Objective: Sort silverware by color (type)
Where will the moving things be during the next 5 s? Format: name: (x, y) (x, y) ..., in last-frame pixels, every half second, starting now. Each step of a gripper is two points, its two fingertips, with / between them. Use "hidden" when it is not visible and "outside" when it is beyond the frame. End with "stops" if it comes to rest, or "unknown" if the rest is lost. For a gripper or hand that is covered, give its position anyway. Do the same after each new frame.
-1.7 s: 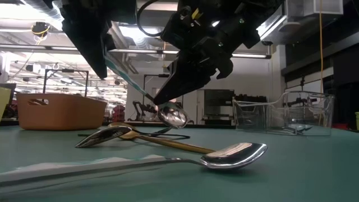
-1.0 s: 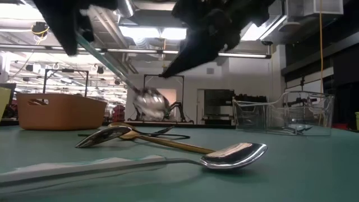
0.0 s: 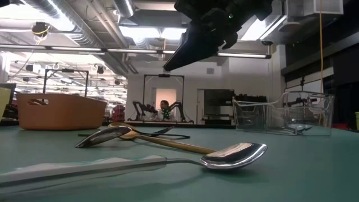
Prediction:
robot's right gripper: (167, 69)/(166, 69) (167, 69)/(166, 69) (167, 69)/(166, 69) (167, 69)/(166, 69) (167, 69)/(166, 69) (167, 69)/(166, 69) (167, 69)/(166, 69) (167, 66)/(166, 68) (168, 77)/(165, 79) (161, 106)/(158, 106) (160, 133)/(157, 131)

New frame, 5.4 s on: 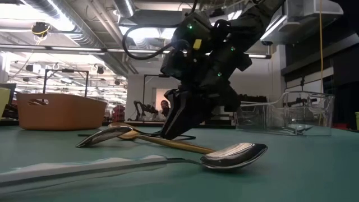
black spoon: (127, 134) (130, 134) (132, 133) (131, 133) (129, 130) (125, 122) stops
robot's left gripper: outside outside outside (40, 9)/outside (69, 23)/(80, 9) (83, 32)/(94, 20) (114, 42)/(124, 32) (122, 93)/(129, 90) (117, 112)/(124, 111) (114, 123)/(119, 124) (115, 124)/(116, 124)
robot's right gripper: (166, 137)/(162, 136) (173, 141)/(169, 140) (170, 140)/(170, 140) (169, 139)/(169, 139) (167, 131)/(167, 131) (163, 116)/(163, 116) stops

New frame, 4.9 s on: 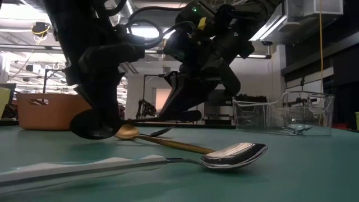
black spoon: (126, 121) (127, 120) (135, 117) (187, 81) (201, 35) (208, 21) (207, 16) (207, 17) (208, 18) (213, 24) (230, 43)
robot's left gripper: (115, 124)/(116, 124) (117, 124)/(117, 124) (123, 121)/(123, 121) (175, 91)/(175, 91) (194, 52)/(194, 52) (202, 32)/(202, 32) (208, 22)/(208, 22) (208, 22)/(208, 22) (208, 24)/(208, 24) (209, 26)/(216, 22) (208, 26)/(216, 22)
robot's right gripper: (163, 117)/(163, 117) (164, 117)/(162, 116) (178, 77)/(175, 77) (208, 25)/(206, 27) (227, 16)/(228, 20) (216, 17)/(217, 21) (210, 5)/(210, 10) (209, 6)/(209, 7) (209, 6)/(209, 6) (209, 8)/(209, 8) (223, 39)/(223, 39)

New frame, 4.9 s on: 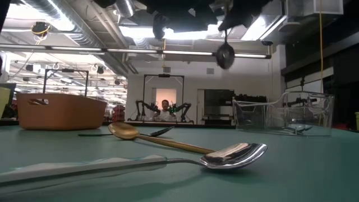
black spoon: (226, 37) (244, 60) (261, 70) (277, 80) (285, 97) (289, 111) (286, 116) (285, 120) (284, 122) (284, 126) (284, 128)
robot's right gripper: (219, 30)/(219, 30) (237, 60)/(237, 60) (253, 72)/(253, 72) (273, 81)/(273, 81) (278, 101)/(278, 101) (283, 112)/(283, 112) (275, 117)/(275, 117) (274, 125)/(274, 125) (274, 128)/(274, 128) stops

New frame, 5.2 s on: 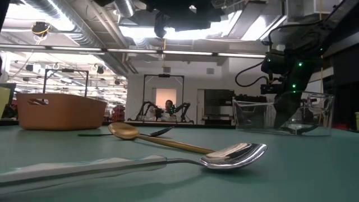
robot's left gripper: (211, 24)/(219, 19) (210, 12)/(218, 6) outside (176, 26)/(190, 17) (144, 54)/(160, 49) (145, 99)/(160, 92) (133, 116)/(148, 110) (138, 116)/(152, 110) (139, 143)/(154, 137) (141, 142)/(146, 140) (142, 142)/(142, 142)
robot's right gripper: (276, 129)/(276, 128) (276, 129)/(276, 128) (276, 129)/(276, 128) (276, 129)/(276, 128) (276, 129)/(276, 128) (276, 129)/(276, 128) (275, 122)/(276, 121) (269, 113)/(270, 112) (262, 105)/(263, 105) stops

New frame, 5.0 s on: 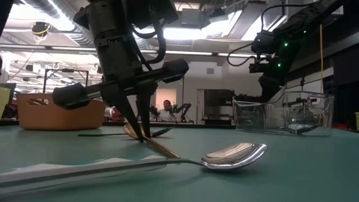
gold spoon: (150, 141) (150, 138) (171, 114) (169, 83) (126, 56) (109, 59) (118, 67) (102, 68) (93, 69) hidden hidden
robot's left gripper: (142, 142)/(142, 142) (149, 138)/(149, 137) (172, 116)/(173, 116) (173, 88)/(174, 88) (139, 60)/(139, 60) (121, 63)/(121, 63) (126, 70)/(126, 70) (126, 74)/(126, 74) (75, 75)/(75, 75) (62, 98)/(62, 98) (77, 103)/(77, 103)

